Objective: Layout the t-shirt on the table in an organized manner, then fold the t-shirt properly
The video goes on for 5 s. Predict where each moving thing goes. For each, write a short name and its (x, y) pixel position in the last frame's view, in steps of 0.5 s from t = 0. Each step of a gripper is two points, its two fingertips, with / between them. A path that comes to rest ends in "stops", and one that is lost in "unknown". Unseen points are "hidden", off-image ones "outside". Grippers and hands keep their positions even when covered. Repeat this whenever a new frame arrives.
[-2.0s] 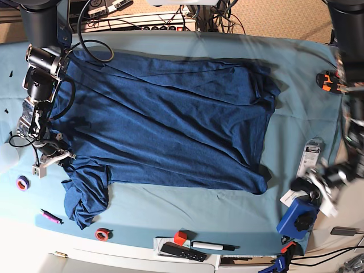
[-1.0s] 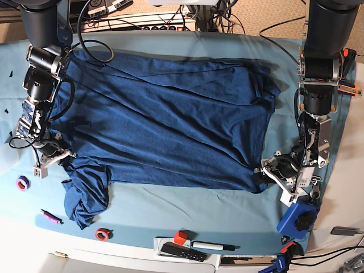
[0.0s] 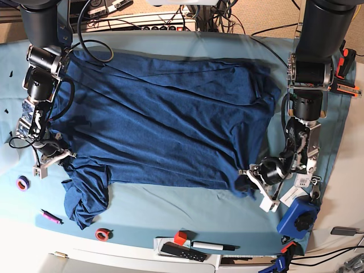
dark blue t-shirt: (156, 126) (155, 125) (153, 117) (152, 111) (151, 107) stops
robot's left gripper: (242, 190)/(241, 190) (257, 192)/(256, 192) (265, 170)/(264, 170) (265, 133)/(264, 133) (266, 133)/(266, 133) (271, 138)/(265, 138) (293, 180)/(287, 179) (292, 183)/(286, 183) stops
robot's right gripper: (71, 161)/(70, 161) (69, 163)/(68, 163) (51, 146)/(50, 146) (58, 125)/(57, 124) (60, 119)/(59, 119) (59, 122)/(50, 119) (38, 153)/(29, 150) (56, 178)/(46, 173) (63, 191)/(53, 183) (68, 182)/(59, 174) (84, 191)/(75, 182)

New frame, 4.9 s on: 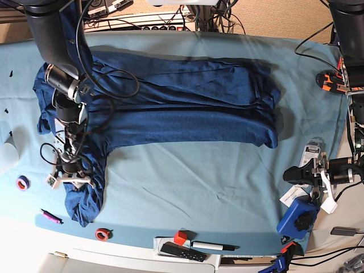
robot's right gripper: (82, 188)/(73, 180) (75, 193)/(73, 191) (79, 198)/(66, 188) (82, 194)/(70, 184) (87, 185)/(75, 175) (83, 193)/(72, 185) (76, 192)/(68, 185) (80, 192)/(71, 185) (84, 186)/(76, 180) (79, 189)/(74, 186) (83, 196)/(83, 196)

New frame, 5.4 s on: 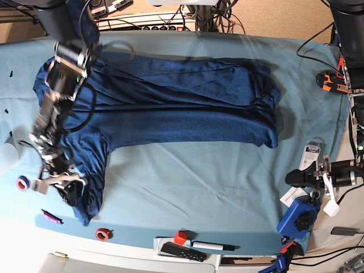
dark blue t-shirt: (151, 108) (152, 106) (152, 104) (154, 102) stops
robot's right gripper: (78, 203)/(77, 203) (89, 174)/(89, 174) (124, 106)/(123, 106) (192, 72)/(191, 73) (226, 83)/(225, 83) (249, 106)/(249, 106) (253, 105)/(246, 113) (222, 127)/(205, 140) (98, 131)/(81, 135) (78, 117)/(63, 122) (84, 133)/(68, 138)

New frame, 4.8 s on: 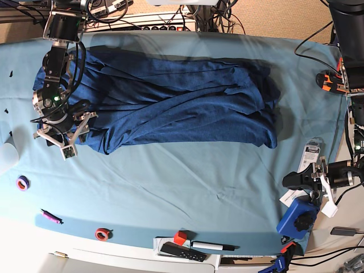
robot's left gripper: (292, 189)/(286, 189) (292, 189)/(286, 189) (292, 189)/(286, 189) (292, 189)/(286, 189) (292, 192)/(287, 192) (292, 192)/(287, 192) (292, 192)/(287, 192) (303, 186)/(297, 186) (294, 122)/(286, 122) (281, 117)/(272, 114) (261, 118)/(253, 115)
robot's right gripper: (83, 135)/(68, 140) (90, 128)/(74, 132) (82, 135)/(81, 135) (78, 127)/(77, 127) (78, 93)/(78, 93) (75, 74)/(75, 74) (59, 73)/(56, 74) (79, 106)/(61, 110) (85, 110)/(67, 114) stops

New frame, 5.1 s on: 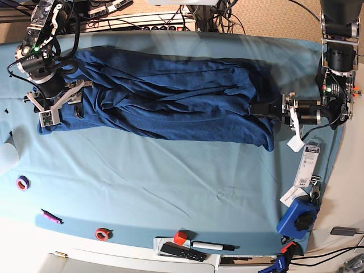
dark blue t-shirt: (157, 97) (157, 97) (149, 96) (141, 96) (133, 95) (126, 94) stops
robot's left gripper: (261, 117)/(253, 115) (254, 114)/(253, 114) (234, 113)/(233, 113) (193, 121)/(192, 120) (166, 121)/(165, 120) (141, 115)/(140, 114) (144, 125)/(135, 116) (115, 106)/(108, 94) (119, 129)/(119, 129) (204, 123)/(194, 109) (208, 123)/(196, 110)
robot's right gripper: (84, 111)/(66, 114) (81, 112)/(63, 114) (45, 112)/(28, 108) (44, 101)/(29, 96) (45, 104)/(30, 99) stops

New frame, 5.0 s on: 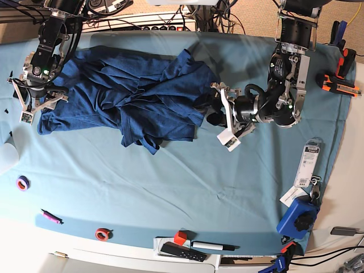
robot's left gripper: (209, 123)/(196, 110) (195, 113)/(189, 108) (173, 107)/(172, 106) (136, 64)/(136, 64) (130, 60)/(128, 52) (146, 111)/(139, 96) (161, 118)/(153, 105) (164, 114)/(157, 101) (144, 104)/(144, 103) (123, 108)/(123, 107) (118, 111)/(108, 91)

